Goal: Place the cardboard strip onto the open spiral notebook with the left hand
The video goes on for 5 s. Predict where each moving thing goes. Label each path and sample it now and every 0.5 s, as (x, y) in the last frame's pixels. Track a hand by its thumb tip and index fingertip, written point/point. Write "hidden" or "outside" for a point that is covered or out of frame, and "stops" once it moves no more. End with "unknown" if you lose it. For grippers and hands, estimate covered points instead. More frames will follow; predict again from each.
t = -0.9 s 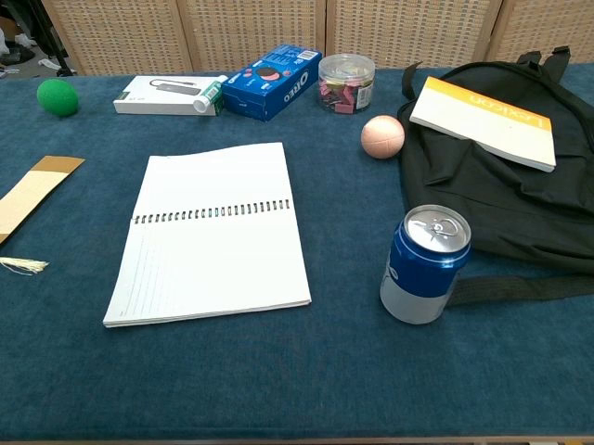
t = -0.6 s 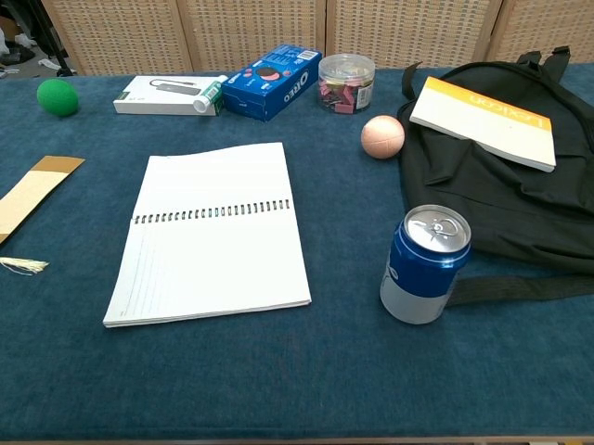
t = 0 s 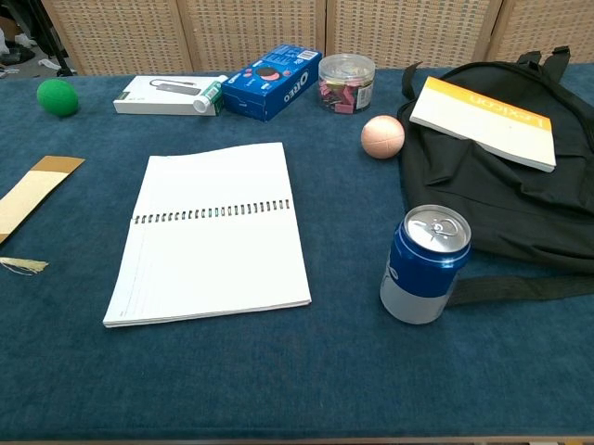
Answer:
tan cardboard strip with tassel: (24, 200) (24, 200) (14, 192) (2, 186) (1, 185) (1, 185) (1, 185) (1, 185) (3, 185) (15, 160) (83, 155)
left robot hand: outside (8, 240)/(16, 143) outside outside outside outside outside outside outside (9, 180)/(0, 146) (65, 185)/(70, 143)

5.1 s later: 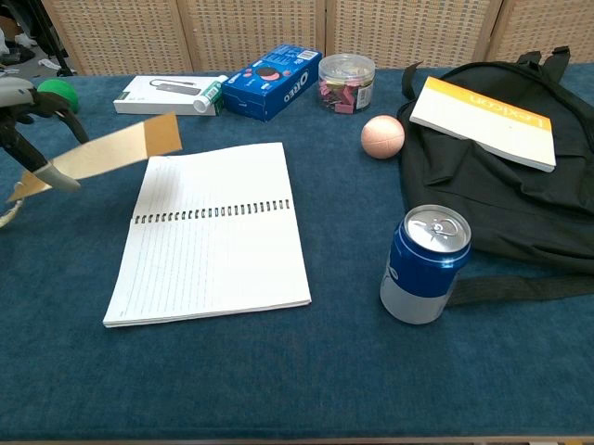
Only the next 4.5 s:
tan cardboard strip with tassel: (99, 156) (178, 209) (203, 220) (209, 225) (213, 230) stops
left robot hand: (79, 186)/(87, 143) (152, 243)/(164, 194) (178, 250)/(189, 202) (186, 253)/(196, 205) (192, 259)/(200, 211) (195, 262)/(203, 213) (193, 264)/(201, 215) (194, 260)/(203, 203) (178, 240)/(189, 160) (152, 215)/(165, 118)

